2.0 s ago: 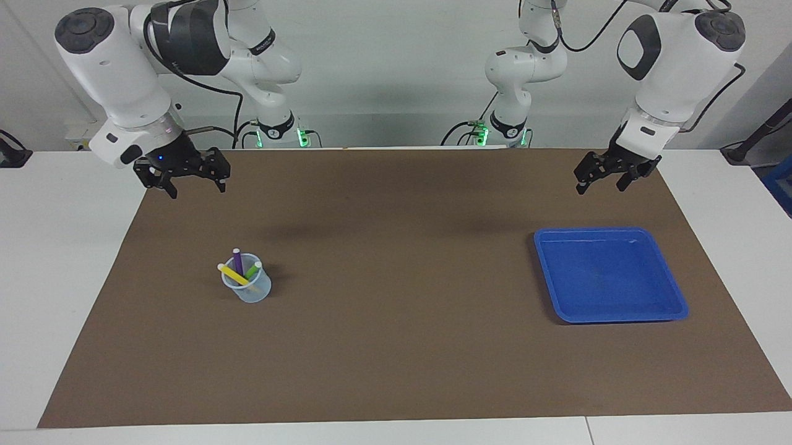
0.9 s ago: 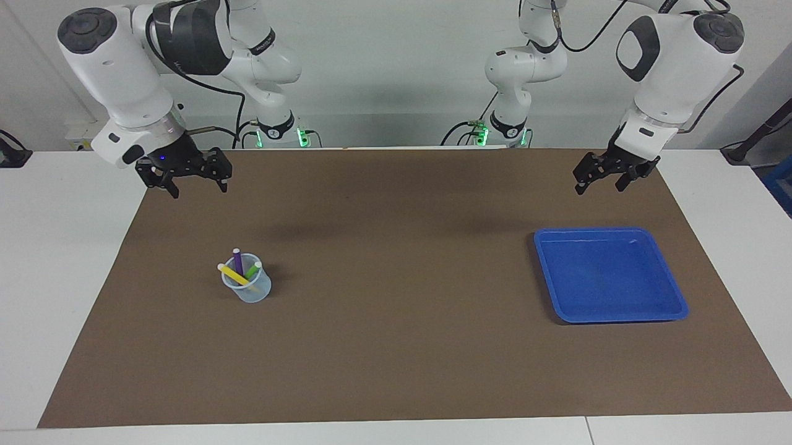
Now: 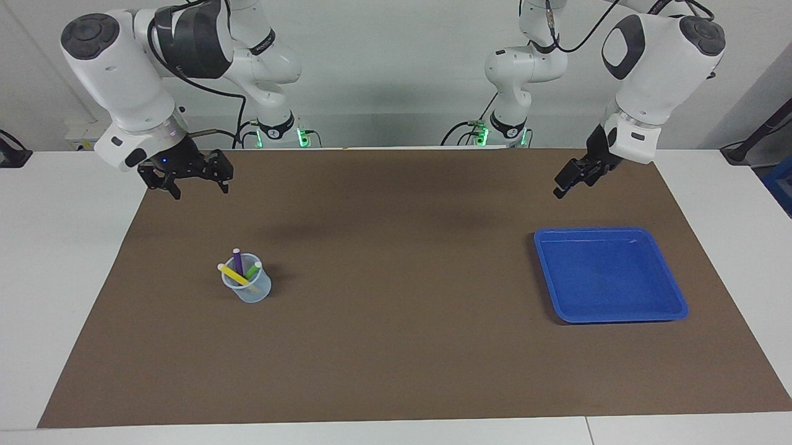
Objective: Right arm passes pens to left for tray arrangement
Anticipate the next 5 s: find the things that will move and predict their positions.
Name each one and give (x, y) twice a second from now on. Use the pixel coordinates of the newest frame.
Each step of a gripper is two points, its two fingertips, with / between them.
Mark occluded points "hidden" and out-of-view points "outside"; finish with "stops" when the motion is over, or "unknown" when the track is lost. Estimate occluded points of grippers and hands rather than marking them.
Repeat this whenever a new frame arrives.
yellow pen: (239, 279) (239, 279) (239, 279) (239, 279) (239, 279) (239, 279) (239, 279) (238, 280) (236, 280) (231, 272) (237, 252)
robot's left gripper: (560, 196)/(588, 184) (553, 199)/(569, 179) (542, 199)/(556, 177) (537, 200)/(548, 177) (525, 205)/(525, 177) (499, 205)/(494, 177) (476, 206)/(464, 177) (455, 210)/(438, 184) (448, 208)/(429, 182) (440, 208)/(422, 183) (432, 212)/(411, 188)
robot's right gripper: (181, 195)/(225, 190) (181, 200)/(225, 193) (183, 225)/(227, 216) (192, 266)/(233, 255) (206, 268)/(231, 261) (215, 272)/(236, 267) (219, 271)/(235, 267) (221, 270)/(231, 268) (221, 269)/(229, 267) (215, 261)/(223, 259) (215, 233)/(223, 231)

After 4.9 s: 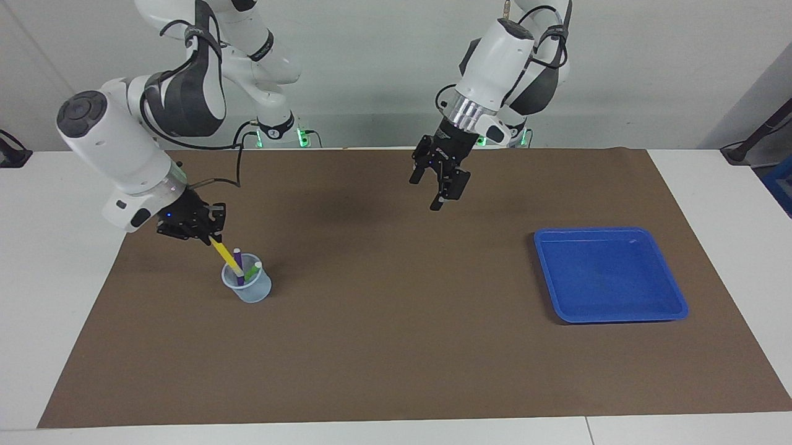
yellow pen: (226, 256) (265, 241) (304, 232) (328, 229) (338, 230) (343, 230) (342, 230) stops
robot's left gripper: (434, 209)/(414, 185) (419, 211)/(397, 186) (376, 197)/(358, 174) (359, 222)/(341, 198) (349, 250)/(331, 224) (346, 249)/(333, 226) (355, 245)/(344, 223) (346, 237)/(337, 216) stops
robot's right gripper: (211, 241)/(219, 239) (239, 223)/(247, 221) (298, 214)/(306, 212) (311, 213)/(318, 211) (330, 214)/(338, 213) (329, 214)/(337, 213) (326, 214)/(333, 213) stops

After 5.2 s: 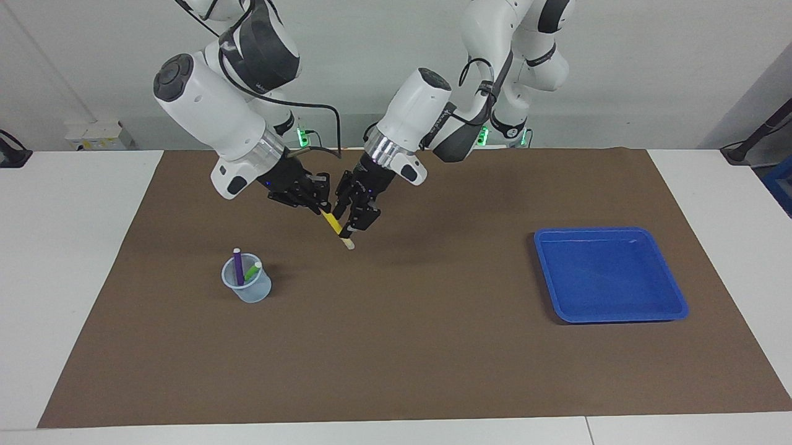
yellow pen: (337, 227) (335, 225) (335, 225) (339, 226) (350, 233) (406, 259) (476, 273) (532, 264) (577, 260) (612, 267) (629, 271)
robot's left gripper: (343, 238)/(333, 220) (335, 231)/(332, 225) (335, 231)/(332, 226) (336, 232)/(334, 227) (349, 239)/(347, 235) (402, 265)/(401, 260) (473, 281)/(474, 276) (532, 267)/(536, 263) (573, 263)/(579, 262) (609, 269)/(616, 269) (626, 271)/(632, 271)
robot's right gripper: (321, 211)/(328, 209) (320, 211)/(327, 210) (320, 211)/(327, 210) (308, 211)/(335, 206) (250, 207)/(288, 202) (189, 202)/(232, 200) stops

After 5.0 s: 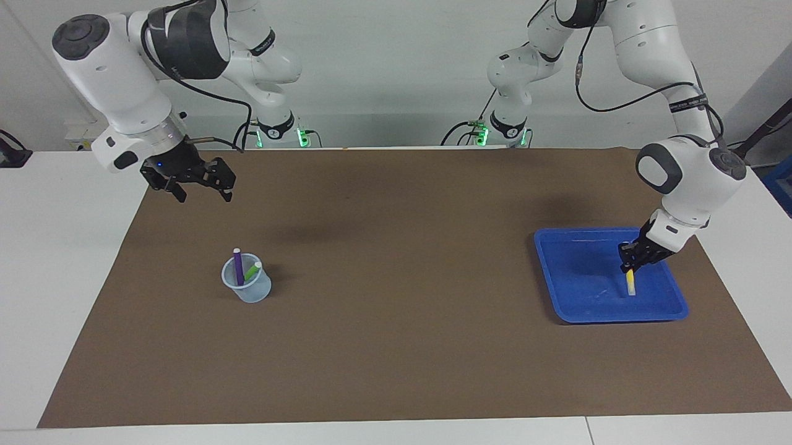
robot's left gripper: (626, 271)/(632, 271) (625, 272)/(632, 271) (620, 272)/(627, 272) (625, 270)/(642, 270) (600, 278)/(614, 273) (557, 285)/(560, 272) (522, 270)/(524, 254) (477, 253)/(480, 232) (472, 254)/(470, 223) (443, 245)/(443, 216) (410, 234)/(410, 206)
robot's right gripper: (186, 198)/(228, 198) (188, 198)/(230, 197) (189, 198)/(231, 197) (196, 221)/(237, 216) (205, 244)/(244, 238) (219, 251)/(245, 247) (226, 253)/(243, 251) (231, 255)/(246, 253) stops

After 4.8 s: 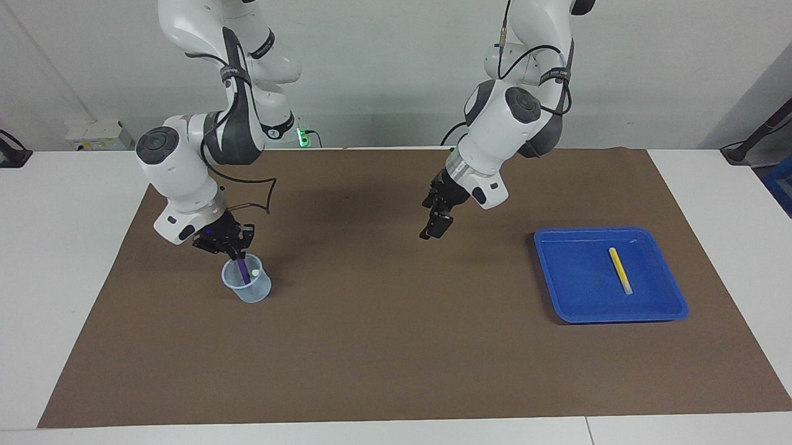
purple pen: (245, 273) (240, 250) (239, 227) (285, 215) (319, 215) (325, 216) stops
robot's left gripper: (423, 238)/(425, 209) (400, 232)/(398, 203) (381, 226)/(377, 198) (361, 218)/(353, 191) (334, 207)/(323, 183) (331, 214)/(321, 194) (326, 228)/(317, 208) (324, 232)/(316, 215) (329, 234)/(323, 217) (331, 231)/(326, 215) (332, 228)/(328, 216)
robot's right gripper: (236, 257)/(243, 256) (226, 244)/(233, 243) (223, 207)/(231, 205) (267, 194)/(274, 192) (306, 191)/(312, 189) (308, 192)/(315, 190) (315, 191)/(321, 190) stops

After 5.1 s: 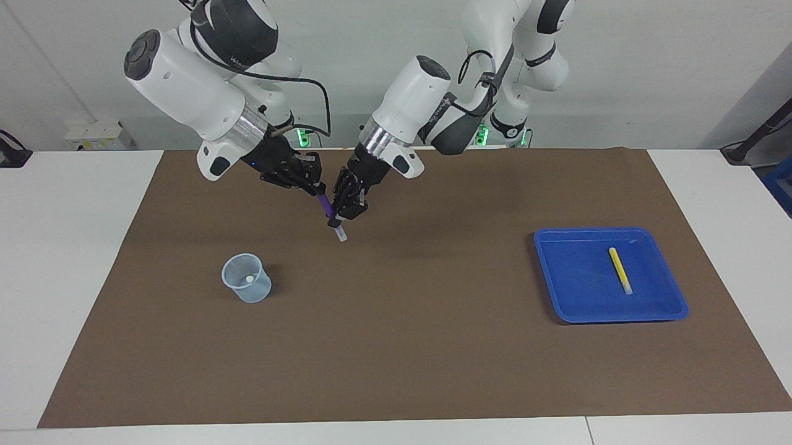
purple pen: (330, 216) (330, 212) (331, 211) (365, 223) (448, 246) (525, 255) (563, 249) (574, 253) (578, 261) (574, 274) (574, 277)
robot's left gripper: (331, 226)/(329, 218) (332, 223)/(331, 217) (331, 221)/(330, 216) (362, 230)/(362, 225) (449, 260)/(449, 254) (530, 266)/(532, 261) (566, 256)/(571, 254) (574, 259)/(581, 259) (576, 269)/(583, 269) (570, 282)/(576, 281) (568, 283)/(581, 281)
robot's right gripper: (316, 192)/(323, 190) (315, 193)/(321, 192) (297, 196)/(324, 191) (241, 202)/(279, 196) (205, 216)/(247, 208) (214, 259)/(255, 250) (221, 274)/(261, 263) (227, 280)/(264, 270) (233, 283)/(260, 275) stops

